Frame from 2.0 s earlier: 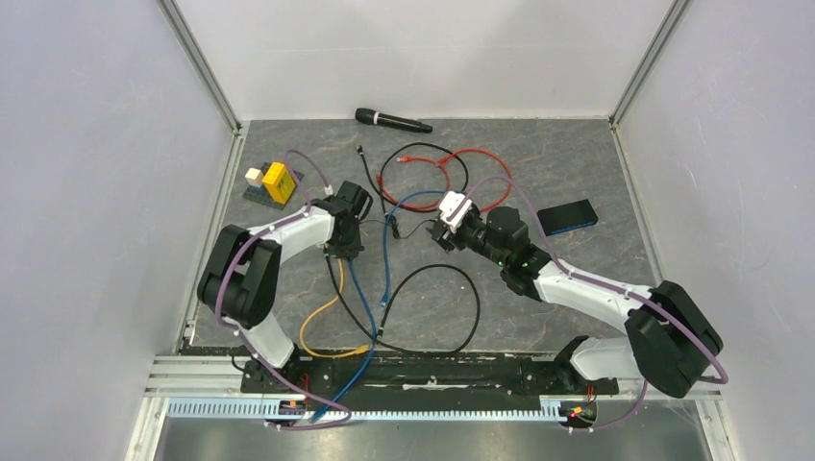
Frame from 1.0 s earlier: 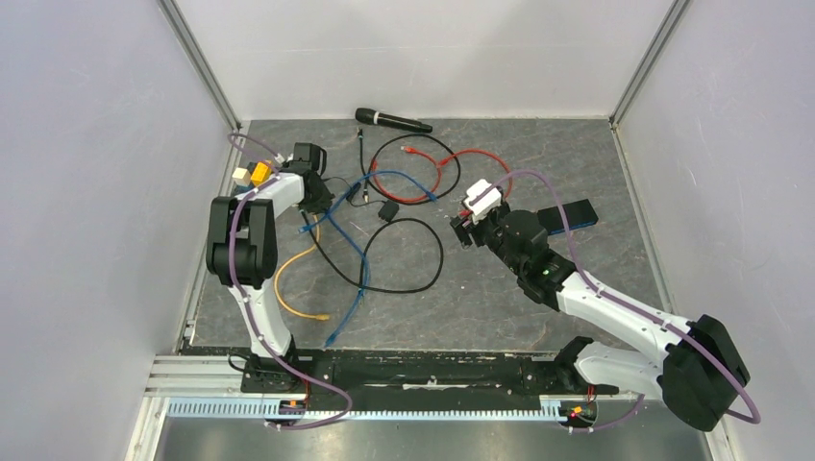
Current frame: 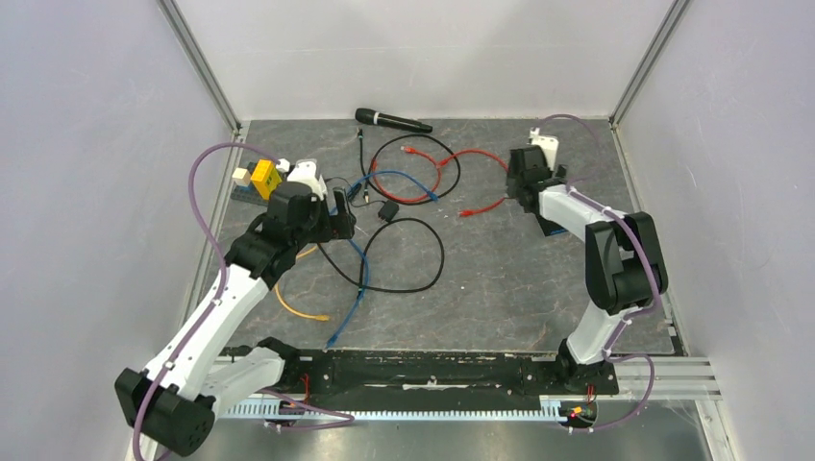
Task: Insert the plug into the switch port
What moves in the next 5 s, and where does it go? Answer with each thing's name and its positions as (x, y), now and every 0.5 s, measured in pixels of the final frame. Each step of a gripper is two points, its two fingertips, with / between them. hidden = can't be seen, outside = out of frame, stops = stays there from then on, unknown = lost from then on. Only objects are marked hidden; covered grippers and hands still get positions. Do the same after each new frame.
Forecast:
black network switch: (567, 216) (567, 216) (567, 218) (565, 255) stops
red ethernet cable: (474, 180) (474, 180) (474, 180) (474, 180) (474, 180) (474, 180) (470, 180) (478, 172) (492, 165) (495, 172) (494, 177)
robot's left gripper: (318, 221)/(353, 218) (347, 233)/(377, 235) (350, 234)/(379, 237) (360, 239)/(386, 243) (348, 231)/(376, 235) (337, 227)/(366, 230) (337, 227)/(366, 230) (337, 223)/(365, 226) (327, 194)/(357, 196) (337, 195)/(365, 197) (336, 227)/(362, 231)
robot's right gripper: (521, 190)/(552, 196) (568, 169)/(597, 171) (581, 194)/(601, 194) (588, 245)/(604, 247) (515, 189)/(530, 183) (505, 186)/(519, 192) (488, 202)/(494, 208) (522, 190)/(523, 190) (506, 158)/(506, 158) (520, 160)/(534, 155) (537, 191)/(549, 188)

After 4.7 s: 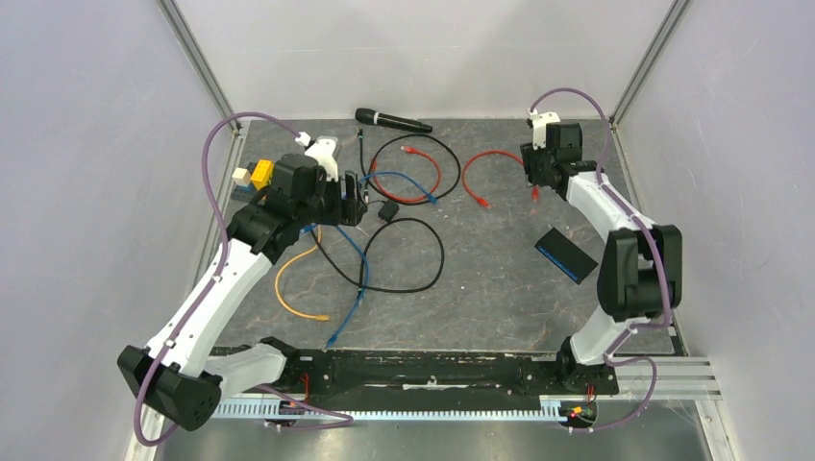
red ethernet cable: (495, 174) (494, 178) (492, 182) (486, 172) (455, 228) (451, 283) (452, 294) (452, 294) (453, 295) (461, 300) (462, 301)
robot's left gripper: (338, 204)/(365, 207) (336, 229)/(362, 233) (337, 230)/(363, 233) (331, 204)/(359, 207) (338, 171)/(367, 181) (364, 199)/(386, 209) (430, 227)/(438, 246) (466, 243)/(471, 260) (472, 251)/(476, 267) (475, 261)/(475, 261) (468, 257)/(468, 257)
robot's right gripper: (531, 175)/(548, 172) (533, 189)/(544, 187) (537, 192)/(539, 192) (537, 164)/(538, 164) (496, 179)/(496, 179) (471, 245)/(472, 238) (495, 203)/(516, 195) (563, 201)/(599, 210) (585, 229)/(620, 238) (590, 255)/(620, 270) (564, 244)/(582, 260)

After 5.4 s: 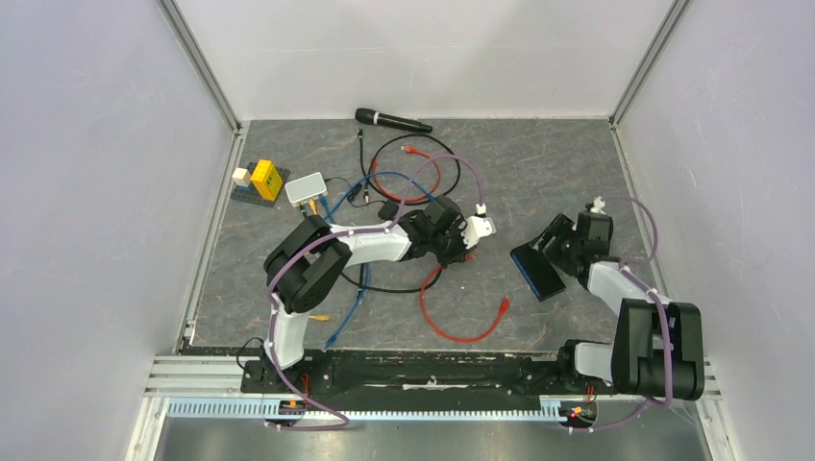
black network switch: (537, 270) (537, 270) (537, 270) (537, 268) (524, 254) (512, 247) stops
red ethernet cable: (460, 301) (455, 298) (453, 297) (453, 297) (455, 296) (468, 310) (476, 314) (480, 317) stops
robot's left gripper: (464, 258)/(464, 258) (457, 251)/(457, 251) (455, 248)/(455, 248) (455, 248)/(455, 248) (458, 248)/(458, 248) (472, 263)/(472, 263) (482, 273)/(482, 273) (490, 272)/(490, 272) stops
robot's right gripper: (532, 242)/(551, 256) (523, 256)/(556, 245) (519, 260)/(549, 243) (520, 271)/(548, 255) (508, 249)/(531, 244) (496, 234)/(526, 231) (524, 242)/(533, 242) (514, 243)/(522, 243) (511, 247)/(523, 247) stops

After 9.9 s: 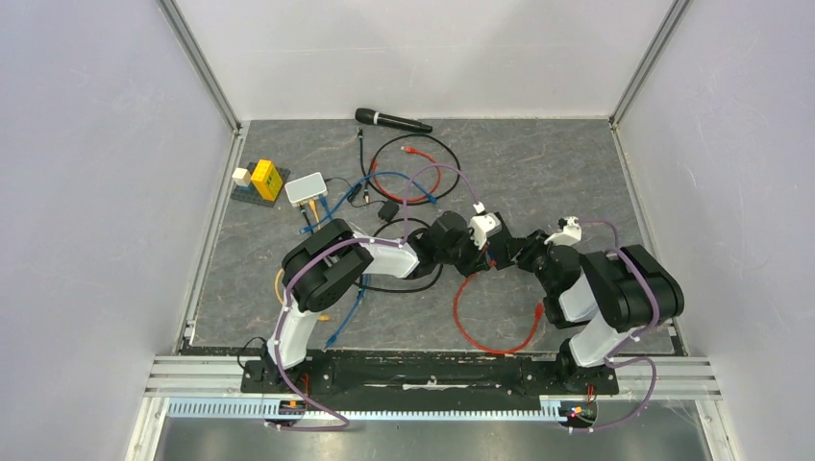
white network switch: (306, 188) (306, 188) (306, 188) (306, 188) (306, 188) (306, 188) (306, 188) (306, 188) (315, 192) (327, 196) (327, 196)
short blue ethernet cable: (368, 194) (368, 194) (368, 194) (368, 194) (368, 194) (369, 194) (369, 194) (368, 193) (371, 200) (376, 211) (374, 213)
black ethernet cable: (378, 252) (378, 252) (378, 252) (378, 252) (378, 252) (378, 252) (378, 252) (378, 252) (379, 259) (380, 270) (379, 275)
robot's left gripper: (490, 265)/(490, 265) (484, 258)/(491, 268) (461, 197)/(483, 217) (399, 174)/(412, 187) (420, 179)/(424, 195) (423, 186)/(425, 200) (428, 199)/(428, 199) (426, 192)/(426, 192) (432, 191)/(432, 191) (435, 209)/(435, 209) (431, 210)/(431, 210)
robot's right gripper: (504, 243)/(511, 246) (502, 223)/(531, 232) (510, 193)/(542, 192) (497, 209)/(526, 205) (483, 230)/(512, 221) (483, 227)/(511, 218) (482, 228)/(511, 218) (479, 222)/(506, 213) (463, 208)/(482, 190) (460, 214)/(468, 194) (442, 211)/(443, 193)

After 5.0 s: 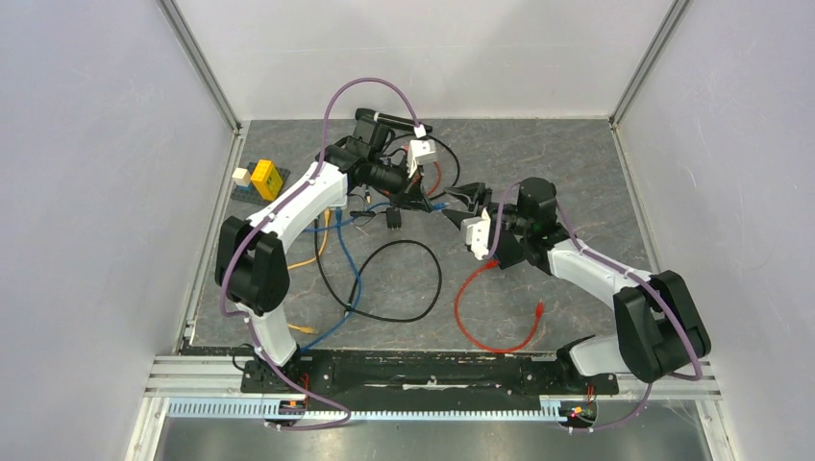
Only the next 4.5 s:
robot's left gripper: (432, 209)/(432, 209) (430, 212)/(430, 212) (425, 201)/(427, 212) (404, 162)/(409, 178) (410, 174)/(413, 191) (422, 186)/(423, 201) (427, 196)/(427, 196) (430, 202)/(430, 202) (442, 226)/(442, 226) (448, 239)/(448, 239)
robot's right gripper: (443, 211)/(444, 191) (439, 210)/(438, 204) (436, 211)/(436, 209) (429, 185)/(430, 184) (429, 198)/(429, 198) (427, 203)/(428, 203) (427, 204)/(429, 204) (478, 190)/(499, 186) (501, 222)/(524, 221) (501, 234)/(522, 233)

